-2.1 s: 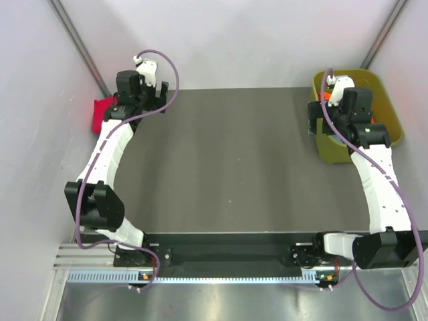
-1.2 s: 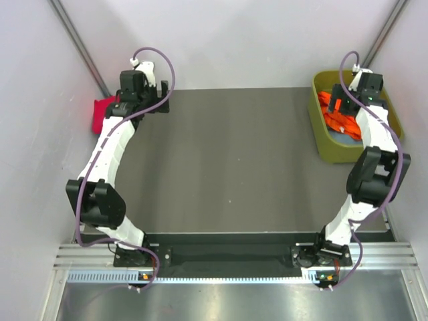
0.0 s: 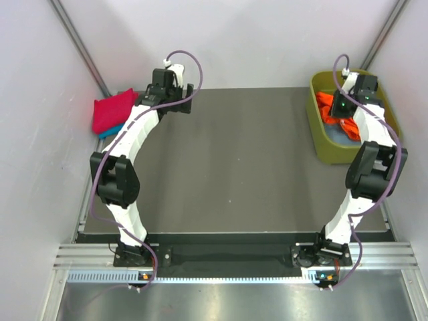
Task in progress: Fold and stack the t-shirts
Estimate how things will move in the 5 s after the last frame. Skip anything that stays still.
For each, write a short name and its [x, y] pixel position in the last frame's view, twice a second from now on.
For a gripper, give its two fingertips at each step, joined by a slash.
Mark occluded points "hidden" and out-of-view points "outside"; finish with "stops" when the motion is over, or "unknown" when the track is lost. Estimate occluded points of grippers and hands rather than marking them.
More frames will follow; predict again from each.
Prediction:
orange t-shirt: [344, 116] [344, 116] [344, 116] [344, 116] [344, 116] [347, 113] [342, 106] [301, 106] [269, 107] [239, 114] [209, 124]
robot's left gripper: [168, 103]/[189, 106] [166, 99]/[188, 102] [159, 106]/[182, 109] [154, 113]/[176, 115] [156, 117]/[177, 118] [147, 117]/[168, 117] [130, 116]/[151, 113] [126, 123]/[146, 118] [120, 128]/[139, 120] [117, 133]/[135, 125] [118, 138]/[135, 129]
robot's right gripper: [329, 114]/[332, 114] [324, 74]/[325, 74] [348, 112]/[363, 118] [337, 113]/[350, 120] [321, 112]/[329, 115] [332, 107]/[332, 107] [310, 68]/[310, 68] [303, 20]/[303, 20] [236, 37]/[236, 37] [206, 33]/[206, 33] [194, 33]/[194, 33]

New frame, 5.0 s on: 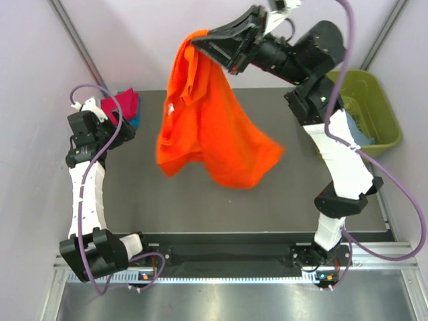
orange t-shirt: [211, 122] [191, 160] [226, 176] [228, 176] [231, 175] [231, 175] [231, 175] [231, 175] [230, 174] [228, 168] [228, 164]
robot's left gripper: [117, 137]/[135, 129] [118, 138]/[135, 128] [122, 138]/[139, 129] [139, 158]/[155, 150] [145, 176]/[159, 167] [153, 184]/[167, 175] [156, 187]/[169, 178] [165, 193]/[178, 184] [163, 190]/[176, 182] [163, 183]/[177, 176] [181, 185]/[195, 183]
robot's right gripper: [191, 37]/[191, 37] [227, 84]/[227, 84] [285, 121]/[285, 121] [239, 136]/[248, 124] [209, 150]/[214, 138] [200, 161]/[204, 149] [183, 177]/[186, 166] [186, 176]/[189, 166] [188, 161]/[188, 161] [210, 129]/[210, 129] [221, 119]/[221, 119]

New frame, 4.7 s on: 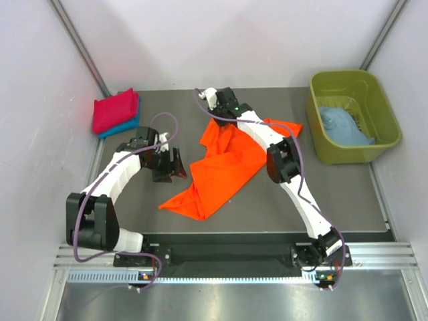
orange t-shirt: [227, 165] [228, 163] [228, 163] [228, 163] [228, 160] [228, 154] [229, 150] [229, 150] [229, 148] [232, 150] [229, 157]
robot's left gripper: [173, 181]/[187, 177] [184, 182]/[197, 180] [192, 160]/[203, 159] [195, 162]/[196, 162] [201, 151]/[201, 151] [217, 149]/[227, 153] [189, 143]/[203, 145] [197, 148]/[202, 148] [200, 138]/[200, 138] [219, 169]/[219, 169] [219, 184]/[228, 185]
robot's right gripper: [217, 121]/[217, 121] [221, 118]/[221, 118] [220, 118]/[220, 118] [222, 118]/[222, 118] [228, 114]/[228, 114] [236, 99]/[236, 99] stops

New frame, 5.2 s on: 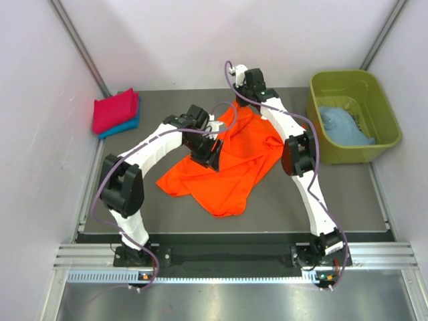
robot's left gripper: [209, 167]/[218, 171] [195, 148]/[204, 151] [194, 159]/[200, 161] [193, 148]/[201, 149] [169, 140]/[180, 140] [156, 162]/[168, 159] [153, 177]/[164, 173] [153, 178]/[164, 174] [160, 174]/[160, 174] [151, 162]/[151, 162] [156, 158]/[156, 158]
robot's right gripper: [237, 101]/[237, 101] [238, 100]/[238, 100] [240, 99]/[240, 99] [243, 97]/[243, 97] [248, 95]/[248, 95] [240, 99]/[248, 95] [236, 100]/[246, 95] [236, 100]/[246, 95] [235, 99]/[246, 95] [237, 95]/[246, 96] [234, 104]/[241, 108]

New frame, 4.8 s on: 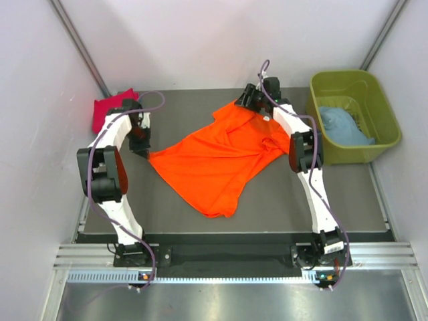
orange t-shirt: [222, 156] [222, 156] [223, 156] [222, 156] [222, 148] [230, 125] [217, 151] [217, 154] stops
robot's left gripper: [149, 158]/[149, 158] [164, 161]/[164, 161] [169, 159]/[169, 159] [170, 158]/[170, 158] [151, 127]/[151, 127] [152, 112]/[152, 112] [160, 112]/[160, 112] [167, 122]/[167, 122] stops
robot's right gripper: [234, 104]/[242, 107] [235, 103]/[243, 106] [243, 105]/[249, 106] [240, 111]/[240, 111] [248, 99]/[248, 99] [274, 61]/[274, 61] [265, 144]/[265, 144] [258, 135]/[265, 137] [262, 144]/[267, 145] [267, 145]/[271, 145] [271, 145]/[275, 146]

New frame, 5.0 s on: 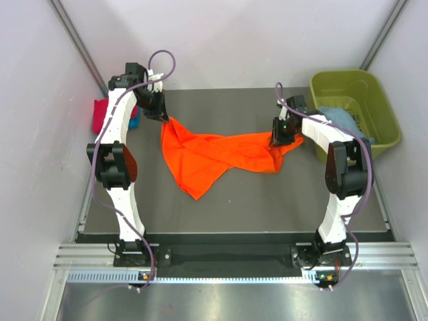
orange t-shirt: [217, 154] [217, 154] [222, 142] [224, 120] [243, 108] [242, 155] [231, 174] [227, 169] [226, 155] [224, 150] [223, 150]
robot's left gripper: [169, 122]/[169, 122] [169, 122]/[169, 122] [165, 111]/[165, 111] [151, 85]/[151, 85] [97, 76]/[97, 76] [87, 91]/[87, 91] [148, 133]/[148, 133] [161, 120]/[161, 120] [160, 102]/[160, 102] [159, 101]/[159, 101] [155, 103]/[155, 103]
robot's right gripper: [271, 145]/[275, 146] [273, 149]/[273, 149] [275, 110]/[275, 110] [296, 71]/[296, 71] [361, 59]/[361, 59] [399, 81]/[399, 81] [301, 88]/[301, 88] [270, 93]/[270, 93] [272, 82]/[272, 82] [273, 87]/[273, 87] [272, 87]/[272, 87]

